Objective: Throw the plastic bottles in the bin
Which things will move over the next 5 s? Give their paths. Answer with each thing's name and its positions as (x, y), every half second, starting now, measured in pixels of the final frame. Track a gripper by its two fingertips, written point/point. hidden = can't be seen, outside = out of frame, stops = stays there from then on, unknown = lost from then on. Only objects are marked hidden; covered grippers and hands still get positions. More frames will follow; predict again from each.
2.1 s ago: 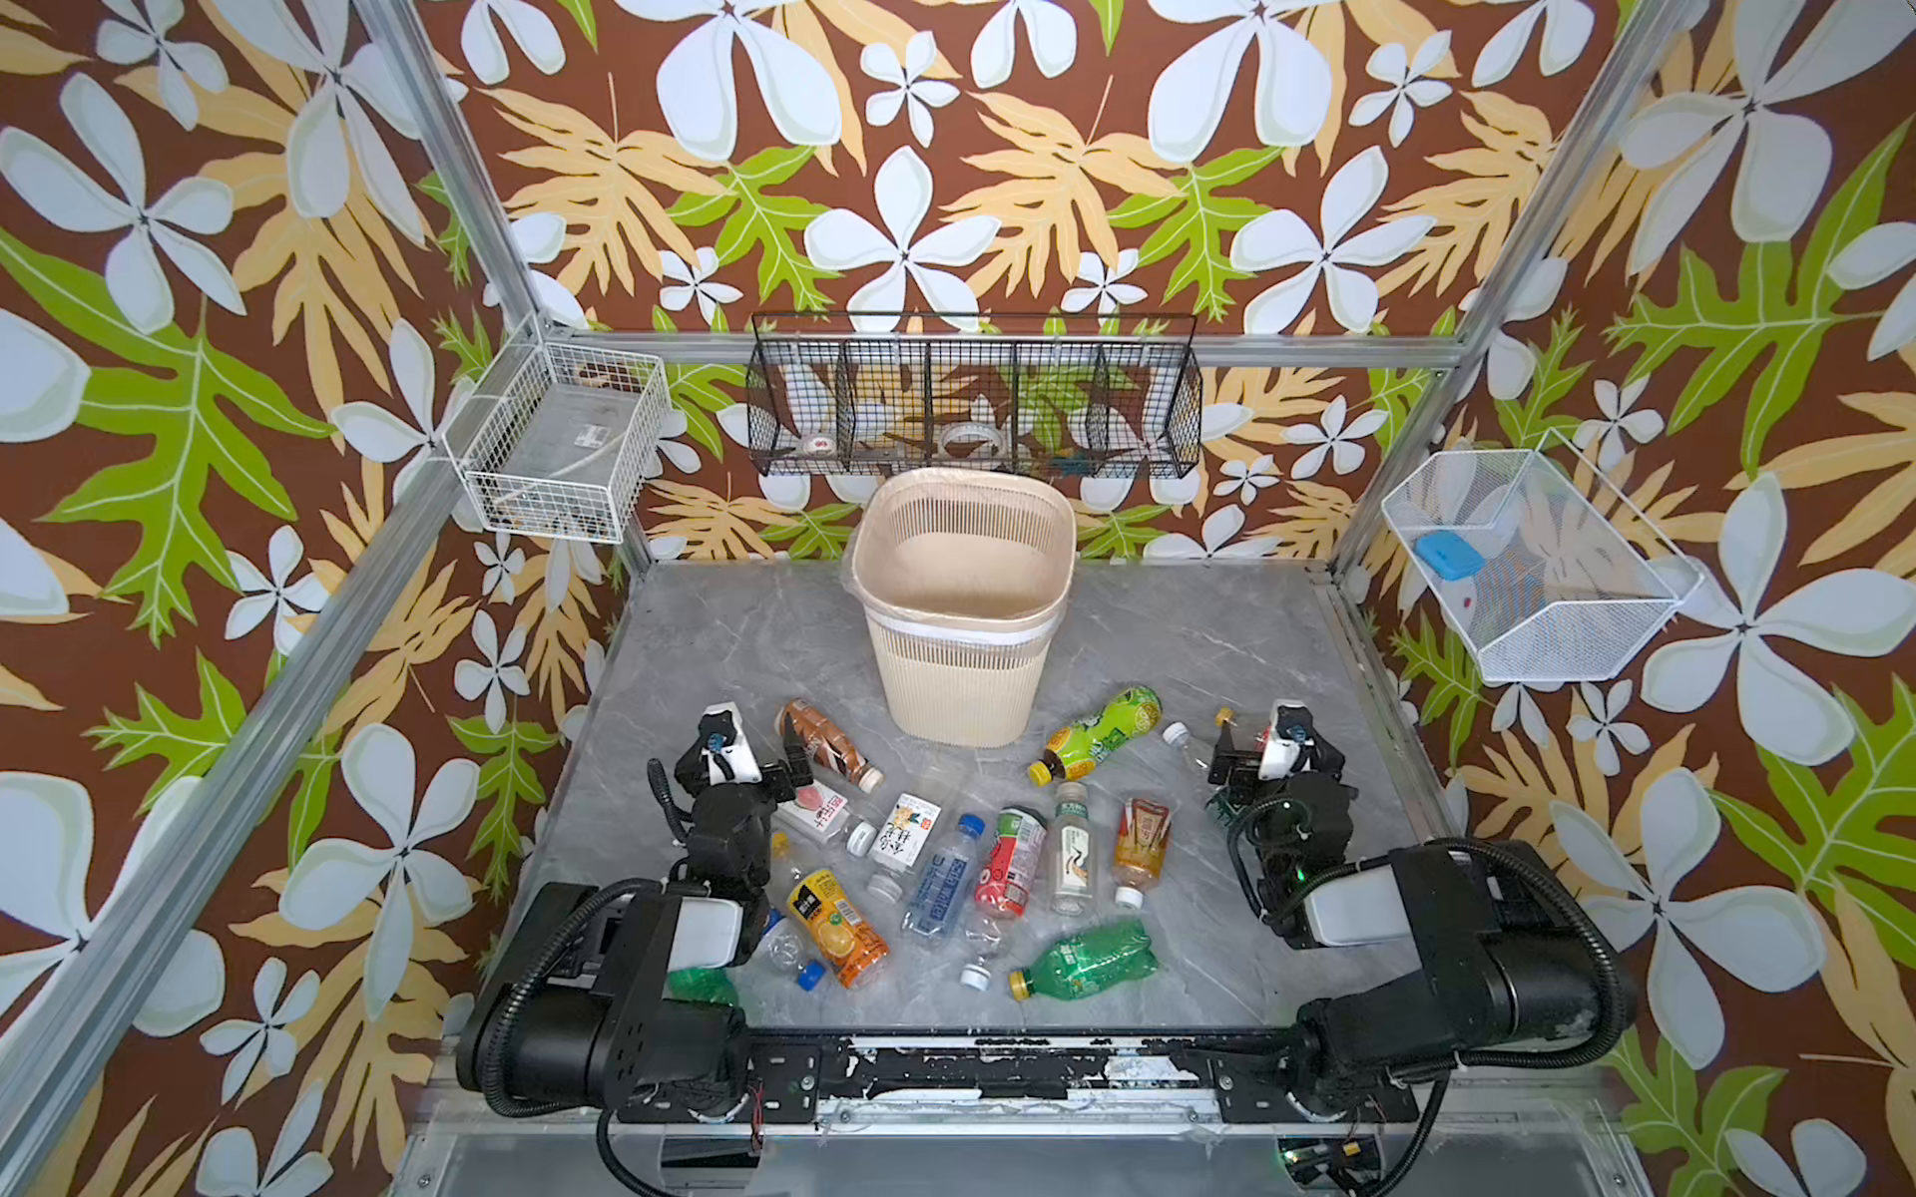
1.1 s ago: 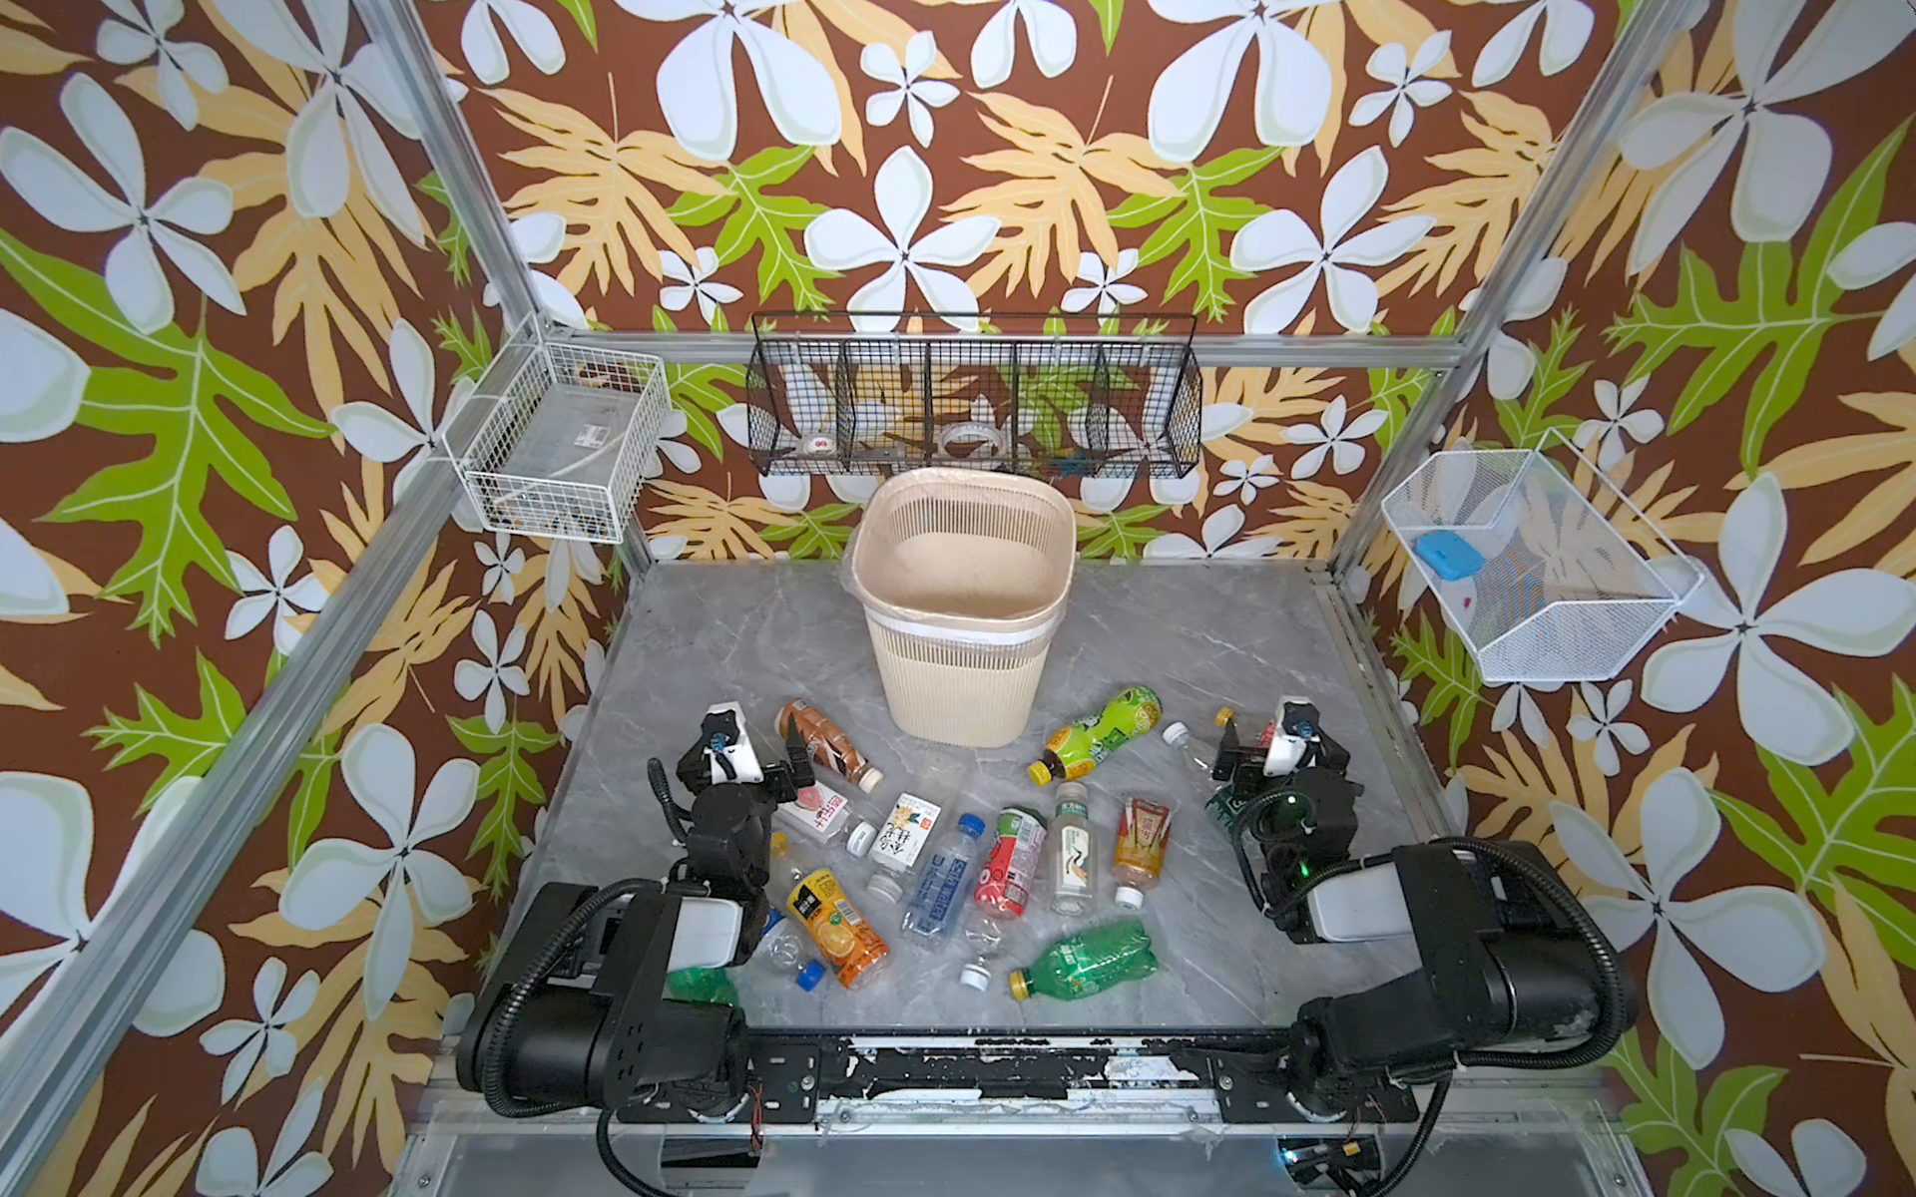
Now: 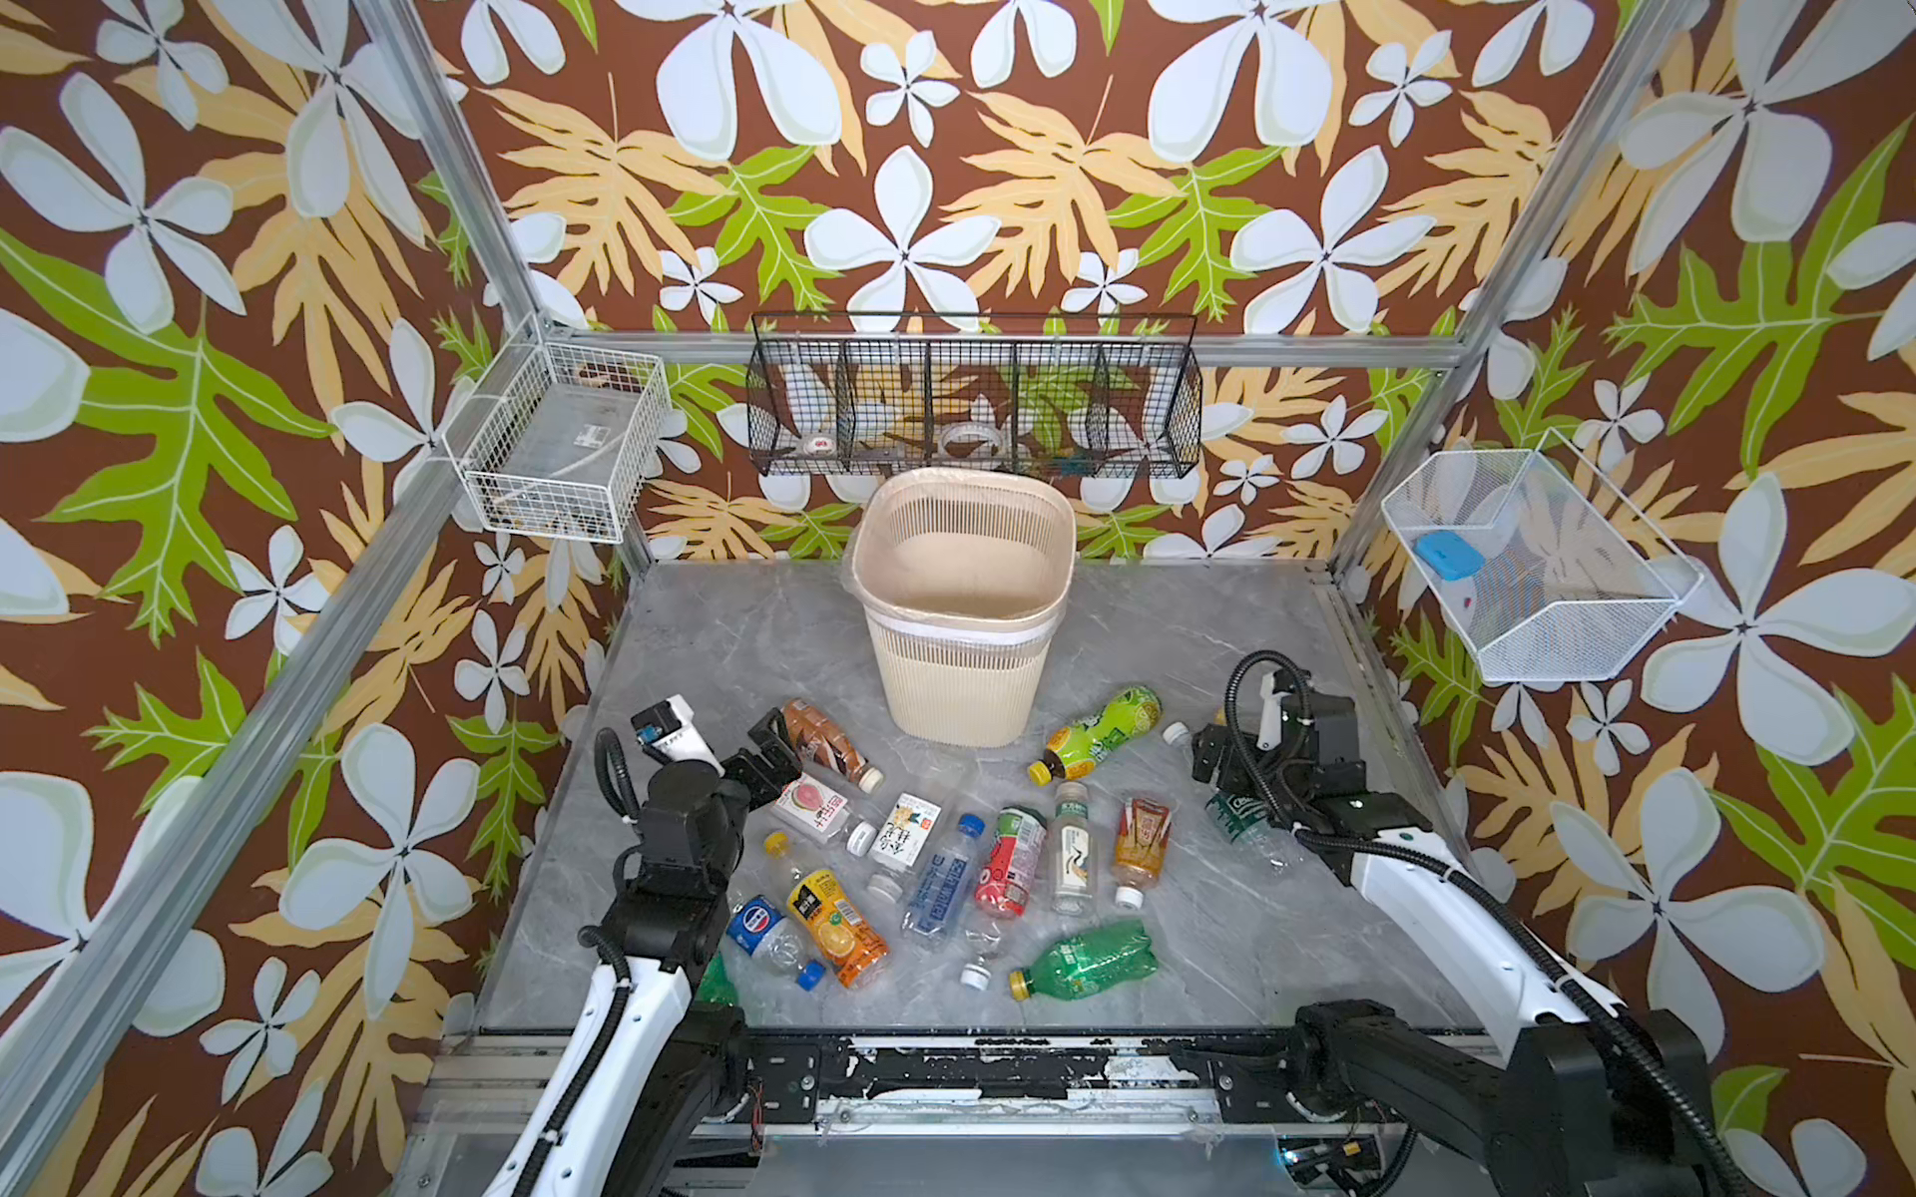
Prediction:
clear bottle with white cap and dark green label: (1234, 799) (1234, 799) (1221, 799) (1227, 661) (1104, 476) (994, 470) hidden hidden hidden hidden hidden
robot's left gripper: (710, 748)/(777, 713) (703, 769)/(766, 730) (712, 779)/(771, 738) (714, 794)/(769, 751) (713, 814)/(763, 768) (715, 828)/(764, 781) (719, 831)/(766, 784) (733, 842)/(773, 797) (758, 879)/(793, 837) (789, 921)/(831, 886) (804, 936)/(845, 901)
robot's right gripper: (1194, 740)/(1264, 757) (1195, 798)/(1262, 815) (1195, 803)/(1235, 814) (1227, 673)/(1262, 682) (1045, 452)/(1081, 447) (968, 509)/(999, 498) (972, 505)/(1041, 479) (1087, 620)/(1164, 605) (1101, 651)/(1176, 641) (1105, 668)/(1180, 657) (1112, 676)/(1187, 666)

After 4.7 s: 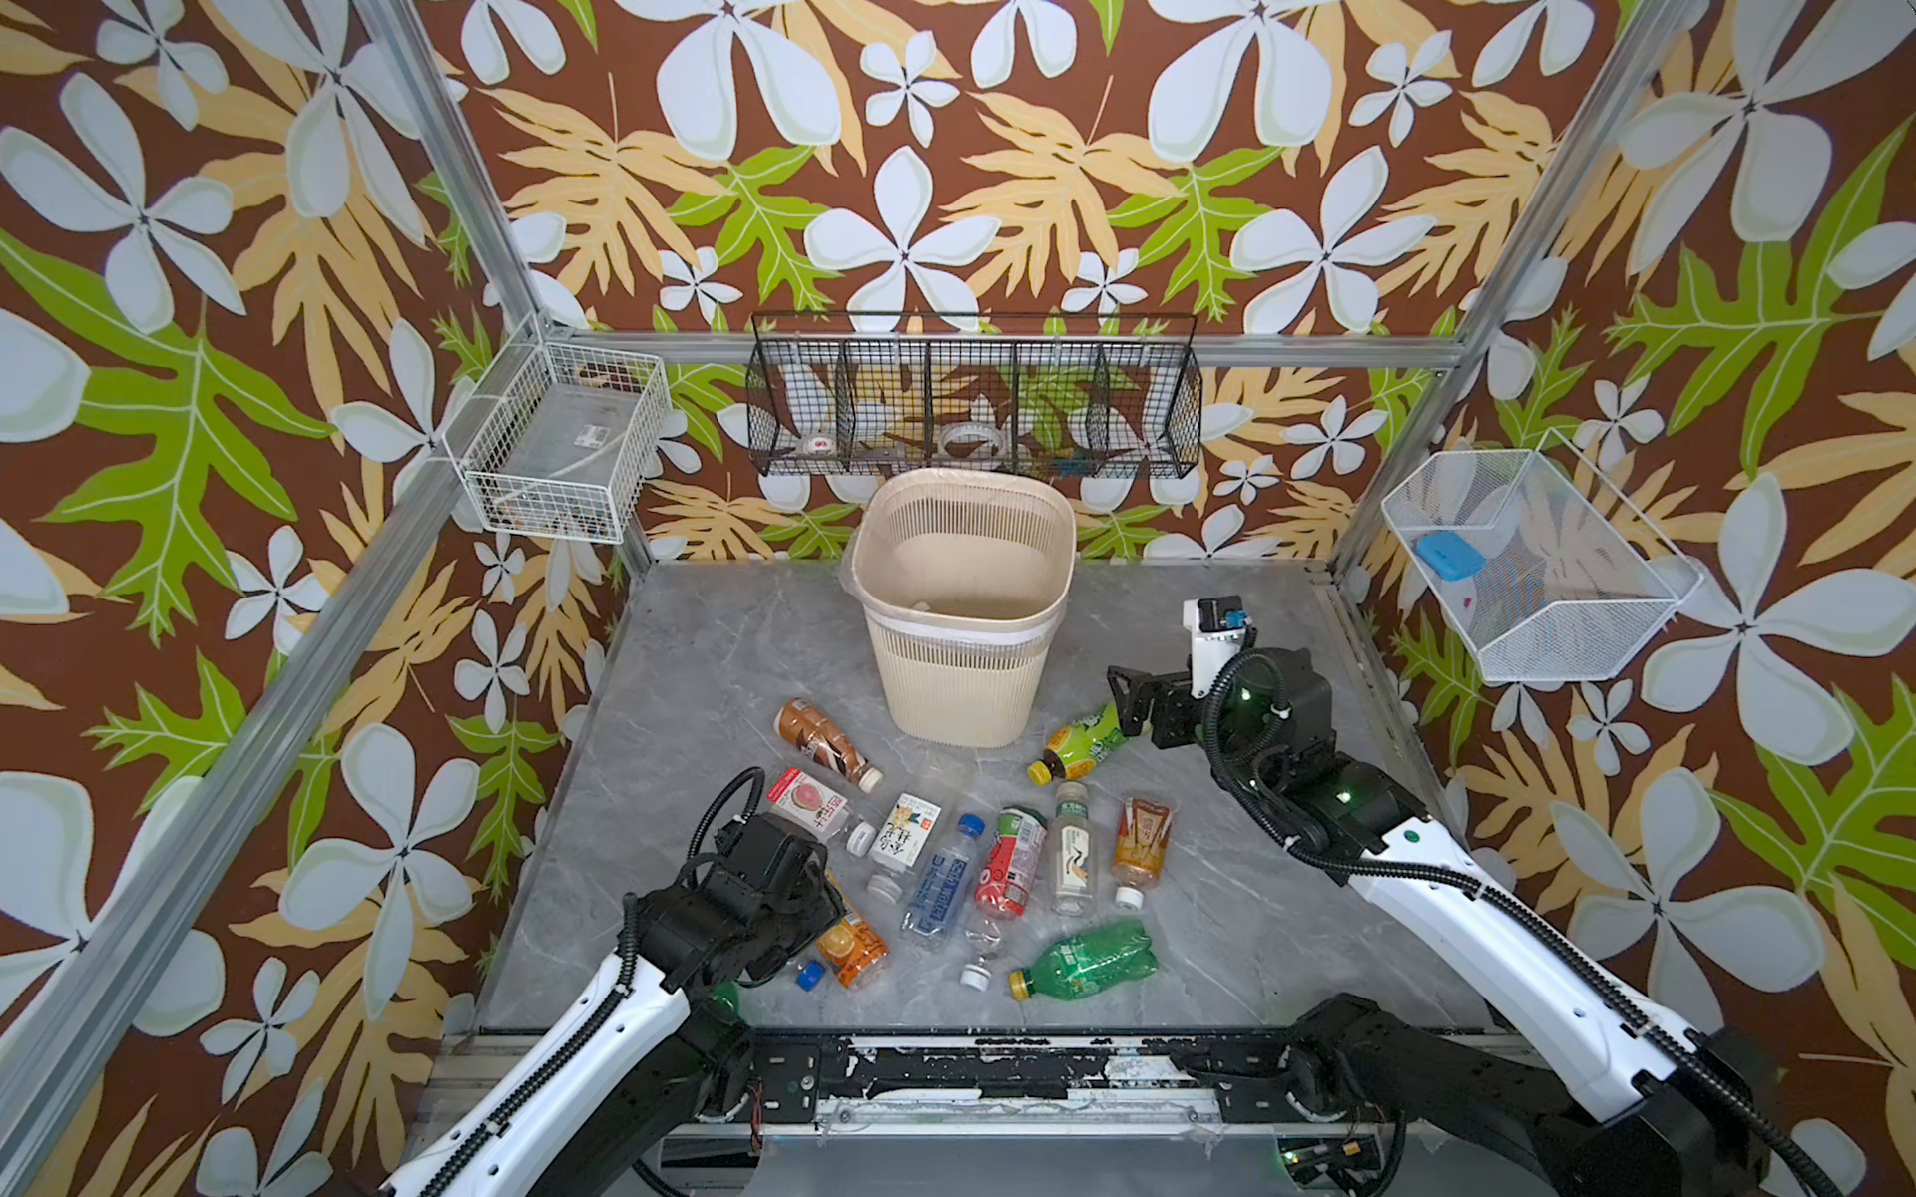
orange juice bottle with yellow cap: (826, 913) (823, 887) (820, 861) (817, 835) (824, 655) (915, 516) (966, 491) (969, 601) (970, 628) stops
robot's left gripper: (798, 933)/(840, 898) (810, 934)/(850, 899) (826, 923)/(855, 895) (818, 850)/(842, 824) (812, 672)/(839, 656) (929, 502)/(960, 493) (967, 506)/(1000, 498) (918, 516)/(988, 498) (802, 711)/(872, 692) (778, 748)/(847, 723) (776, 747)/(847, 726)
robot's right gripper: (1109, 671)/(1184, 661) (1115, 677)/(1190, 668) (1118, 681)/(1193, 672) (1117, 682)/(1192, 674) (1127, 675)/(1201, 672) (1145, 677)/(1220, 678) (1151, 680)/(1228, 682) (1150, 688)/(1227, 690) (1211, 713)/(1287, 732) (1266, 765)/(1342, 799) (1264, 770)/(1339, 803)

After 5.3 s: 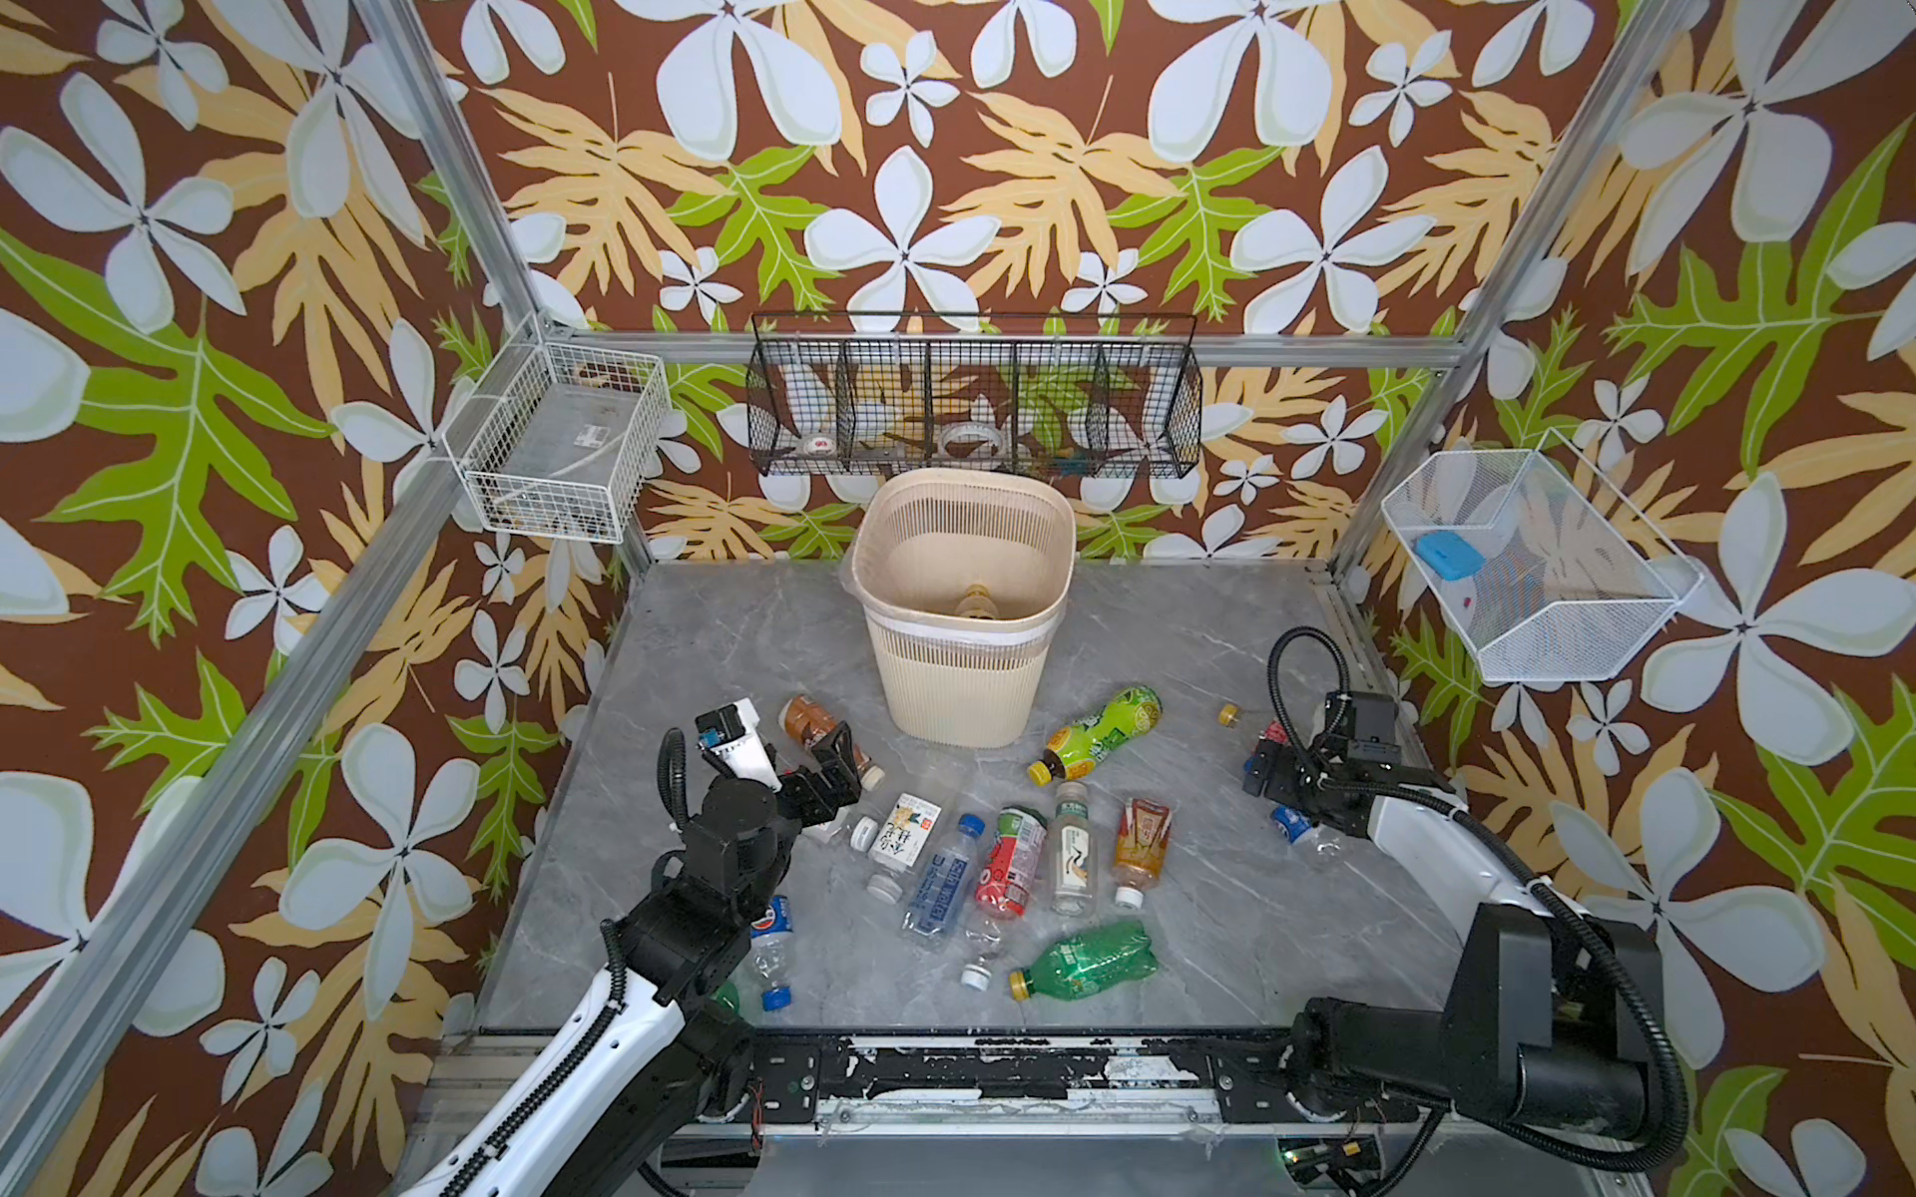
clear water bottle with blue label and cap: (1293, 811) (1262, 814) (1238, 814) (1240, 749) (1110, 574) (1025, 499) (1009, 518) (991, 616) hidden hidden hidden
robot's left gripper: (774, 748)/(845, 727) (773, 753)/(844, 730) (763, 760)/(834, 735) (745, 778)/(814, 742) (742, 790)/(809, 751) (736, 807)/(801, 764) (736, 811)/(800, 767) (751, 816)/(816, 775) (772, 876)/(824, 834) (729, 924)/(791, 882) (740, 934)/(800, 896)
robot's right gripper: (1251, 771)/(1322, 800) (1227, 782)/(1292, 805) (1202, 807)/(1250, 821) (1210, 742)/(1243, 752) (1075, 557)/(1113, 553) (992, 482)/(1030, 472) (971, 485)/(1042, 462) (1098, 606)/(1180, 594) (1131, 658)/(1205, 662) stops

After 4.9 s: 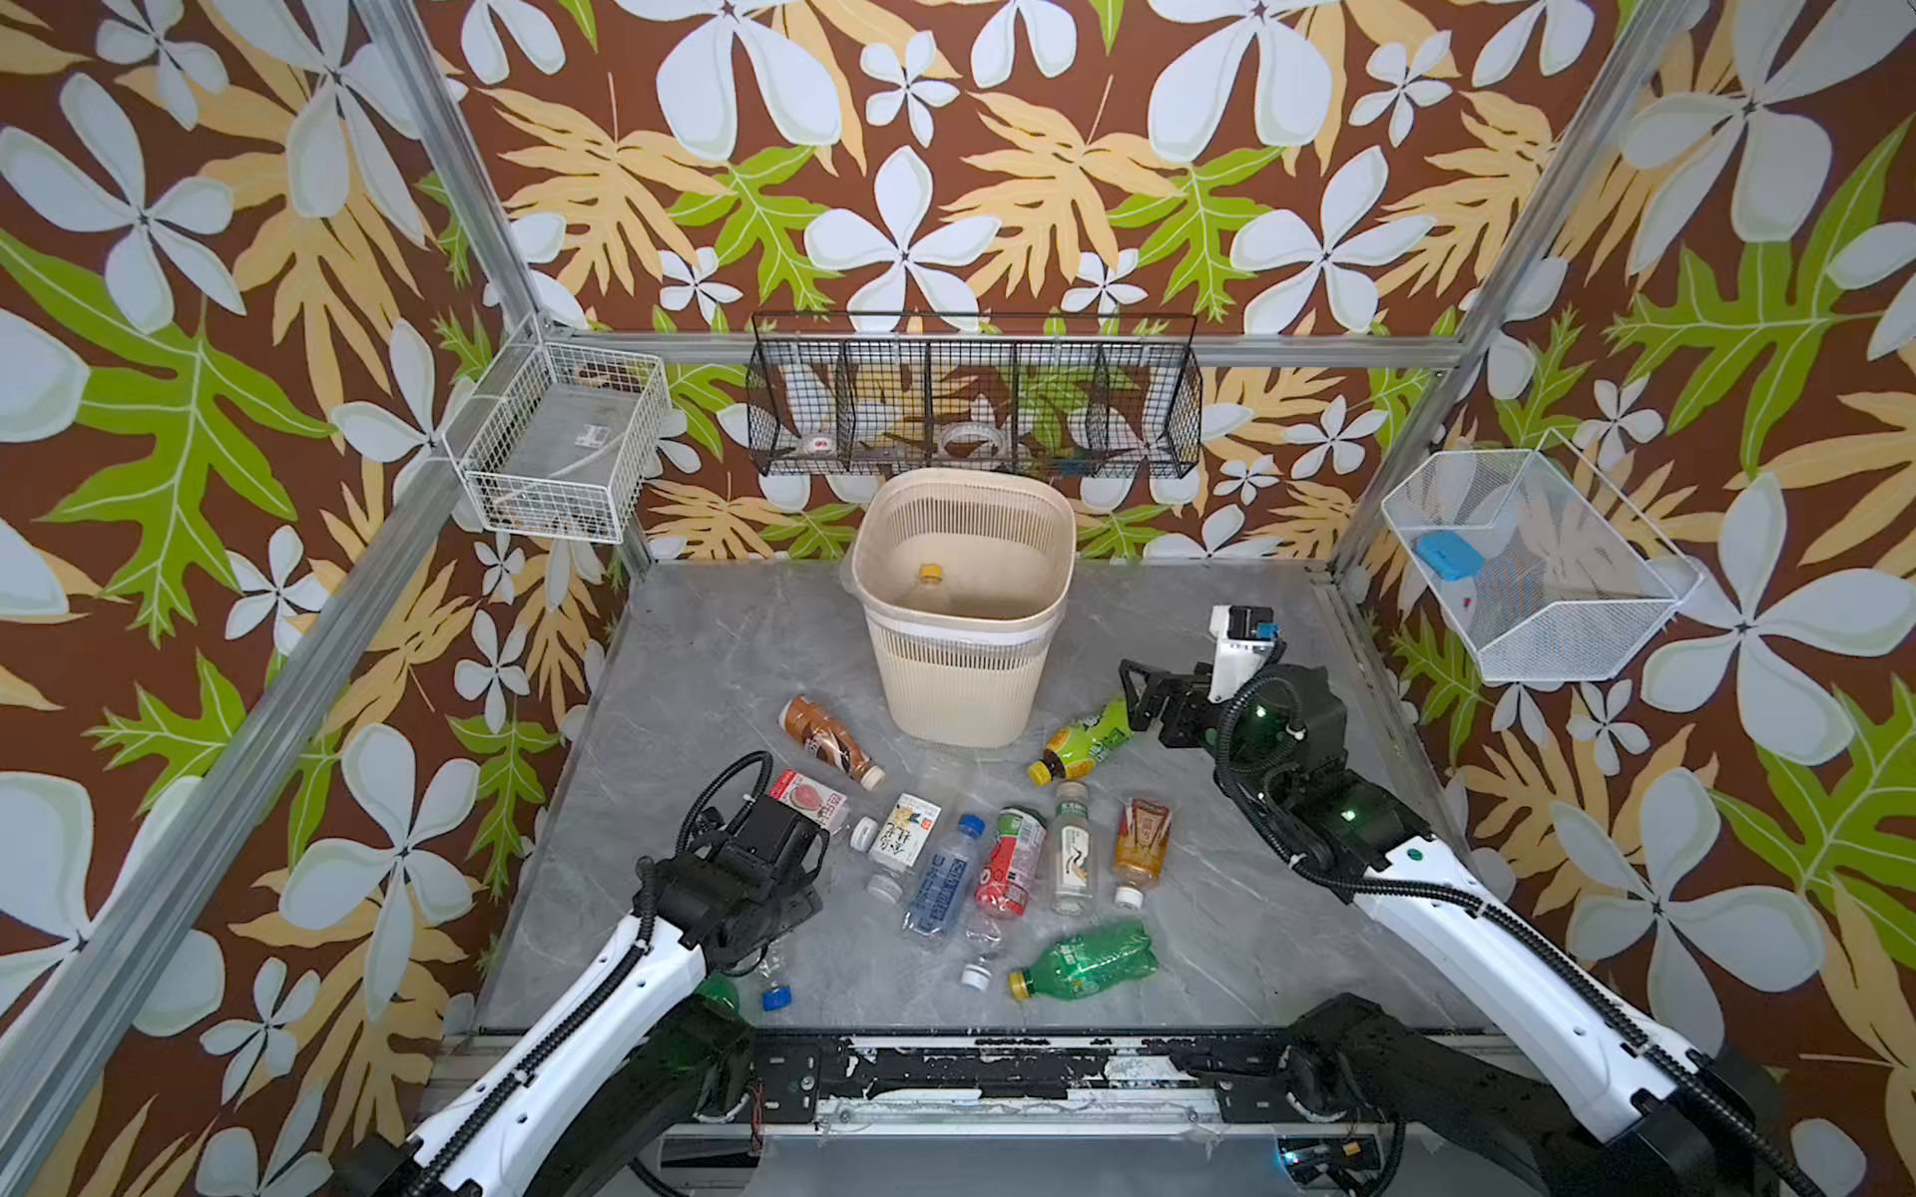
Pepsi bottle with blue cap: (766, 934) (766, 934) (775, 928) (790, 913) (787, 829) (816, 671) (901, 533) (933, 535) (949, 590) (958, 619) (958, 619)
robot's left gripper: (738, 934)/(799, 895) (746, 938)/(802, 901) (761, 935)/(813, 898) (787, 922)/(822, 896) (780, 838)/(807, 813) (809, 677)/(840, 660) (905, 497)/(940, 489) (904, 510)/(941, 504) (855, 532)/(936, 515) (778, 745)/(848, 722) (763, 773)/(828, 742)
robot's right gripper: (1122, 665)/(1193, 668) (1123, 667)/(1193, 669) (1125, 670)/(1195, 672) (1129, 669)/(1200, 671) (1131, 669)/(1202, 671) (1146, 677)/(1220, 680) (1161, 674)/(1237, 679) (1163, 673)/(1242, 677) (1161, 677)/(1239, 681) (1143, 711)/(1217, 717) (1136, 744)/(1209, 756)

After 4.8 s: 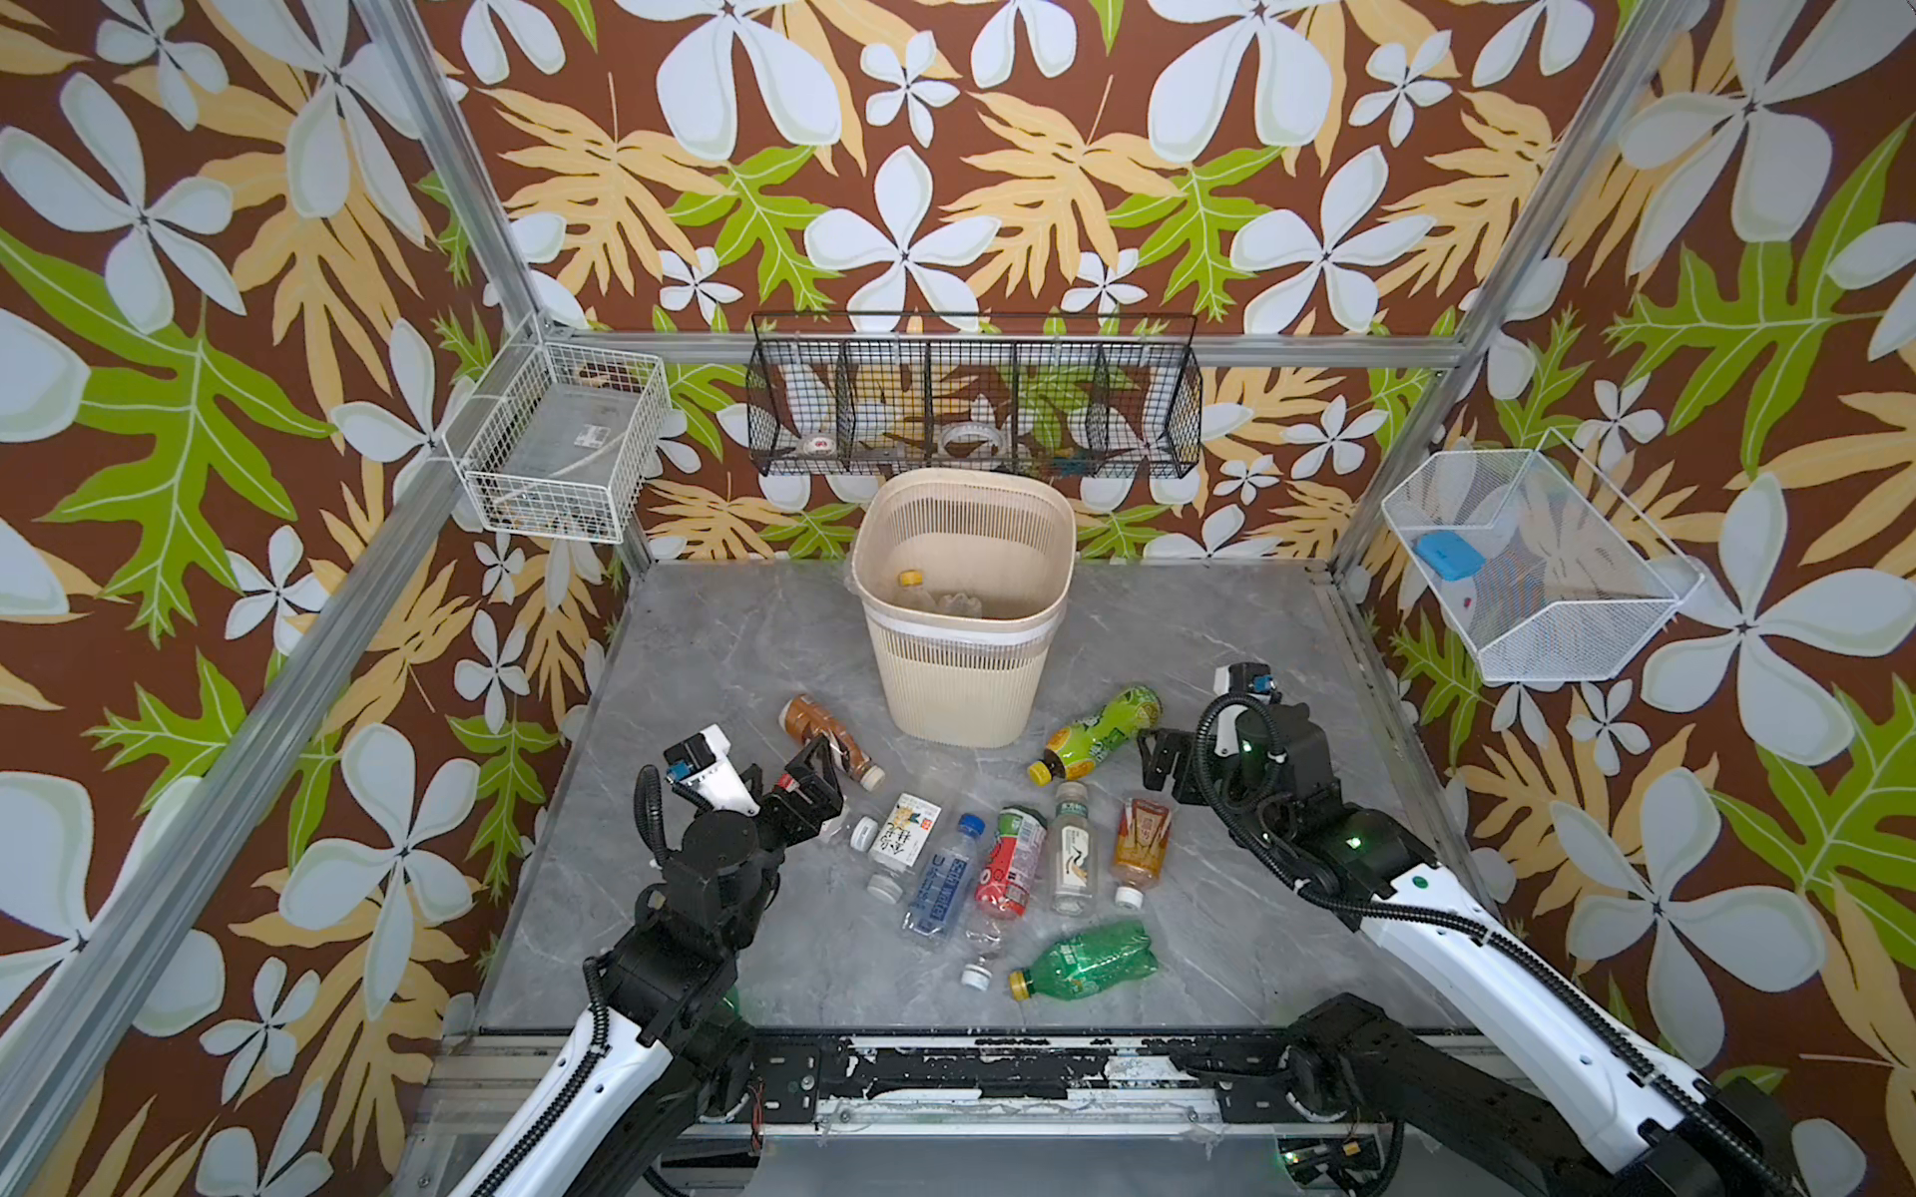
lime green bottle with yellow cap: (1099, 733) (1099, 733) (1099, 733) (1099, 733) (1100, 714) (1131, 679) (1174, 634) (1153, 549) (1062, 495) (982, 518) (935, 569)
robot's left gripper: (760, 769)/(825, 739) (763, 776)/(827, 744) (753, 784)/(818, 751) (746, 787)/(812, 753) (739, 791)/(806, 755) (743, 799)/(810, 763) (750, 798)/(814, 761) (749, 800)/(812, 762) (734, 809)/(795, 765) stops
robot's right gripper: (1140, 735)/(1213, 744) (1113, 726)/(1180, 746) (1091, 715)/(1150, 746) (1077, 712)/(1129, 744) (1085, 703)/(1116, 725) (1123, 655)/(1154, 674) (1154, 653)/(1187, 666) (1188, 541)/(1226, 548) (1026, 510)/(1065, 504) (964, 521)/(999, 517) (993, 522)/(1052, 531)

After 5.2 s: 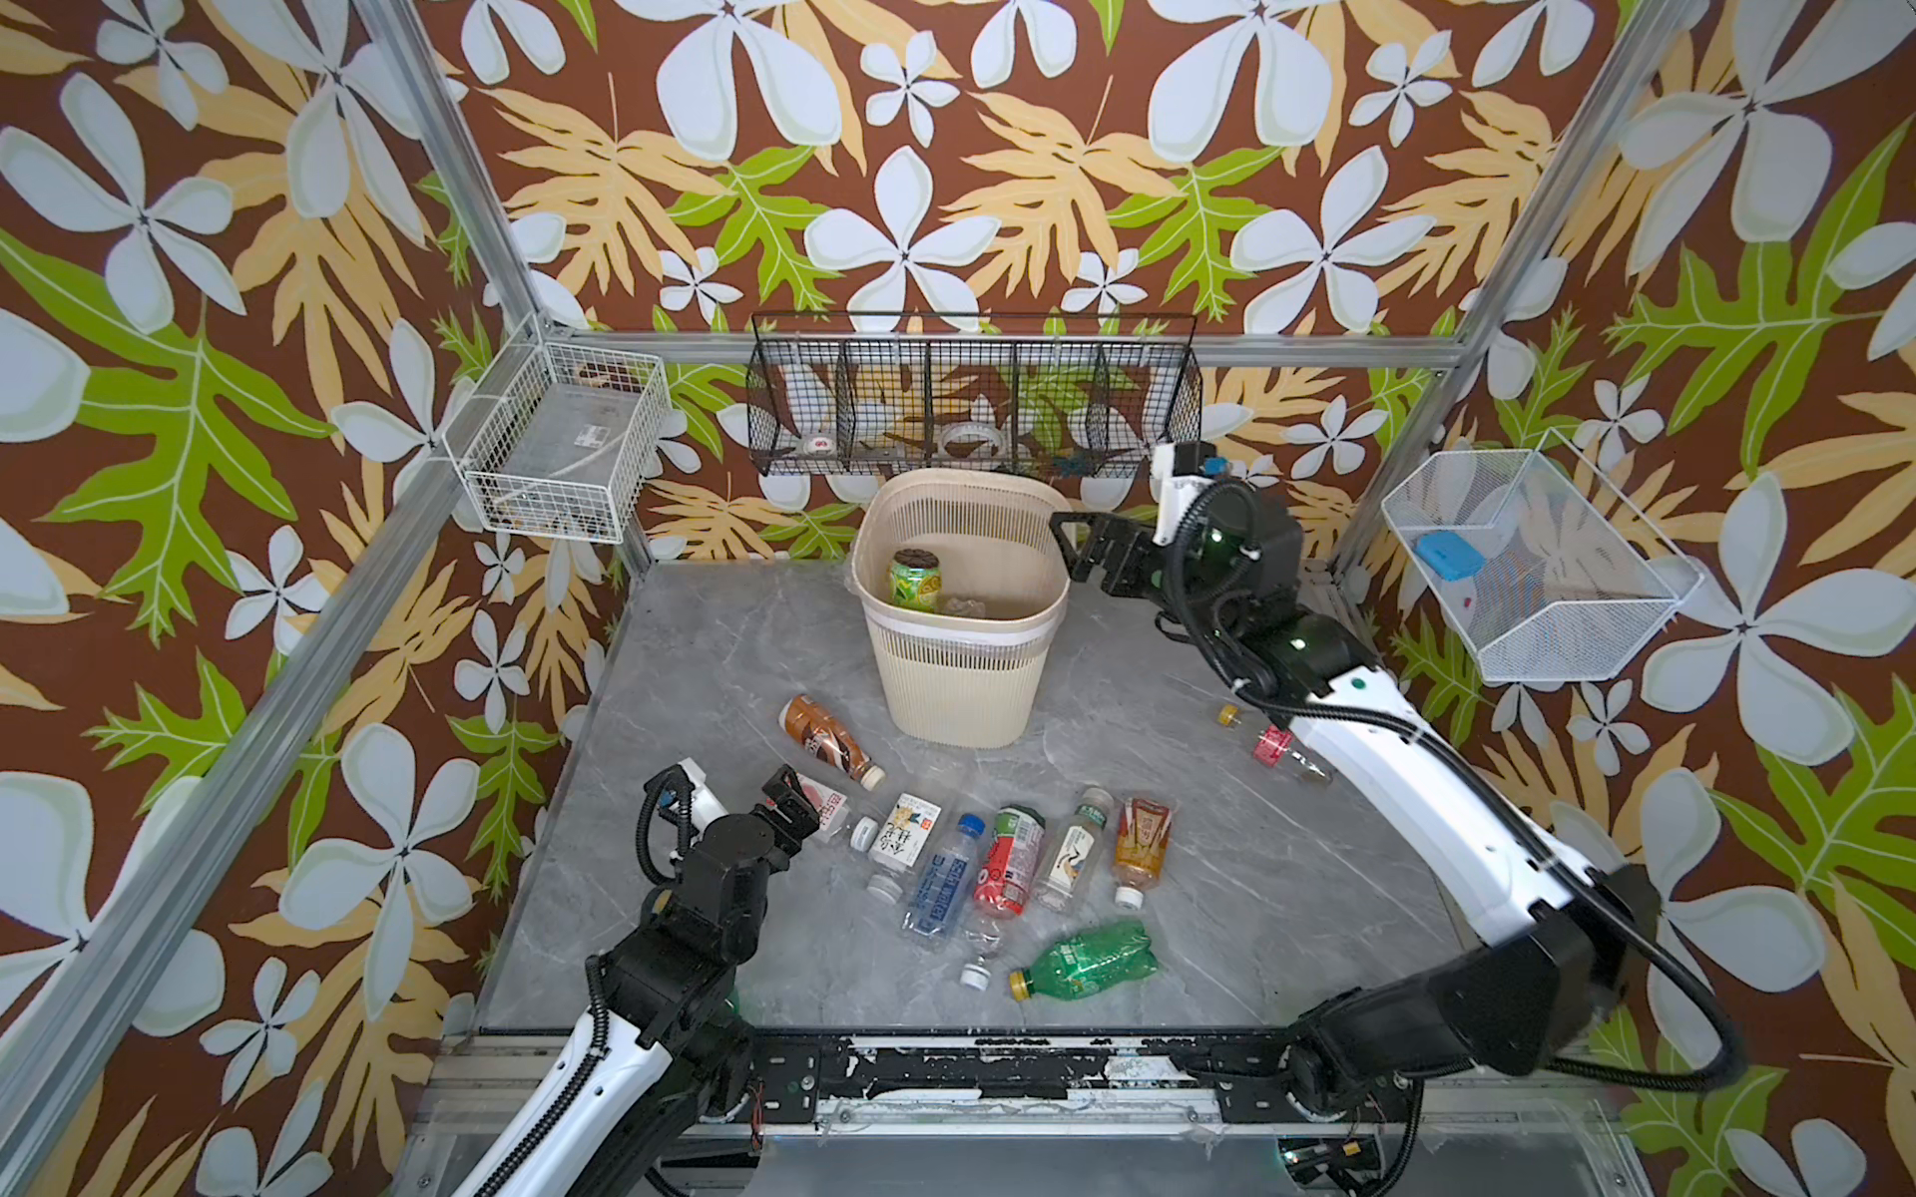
brown bottle with cream cap: (826, 742) (826, 742) (826, 742) (826, 742) (828, 741) (831, 727) (817, 707) (786, 670) (799, 605) (882, 556) (964, 506)
robot's left gripper: (726, 817)/(790, 772) (737, 805)/(805, 762) (764, 751)/(827, 718) (789, 735)/(847, 709) (801, 749)/(854, 726) (818, 747)/(855, 730) (815, 715)/(845, 698) (793, 690)/(817, 674) (826, 576)/(851, 564) (965, 502)/(994, 491) (966, 515)/(996, 504)
robot's right gripper: (1051, 521)/(1112, 531) (1147, 666)/(1222, 675) (1142, 674)/(1217, 681) (1146, 677)/(1222, 682) (1146, 678)/(1222, 682) (1153, 677)/(1232, 682) (1151, 679)/(1229, 683) (1152, 679)/(1230, 684) (1160, 678)/(1238, 683) stops

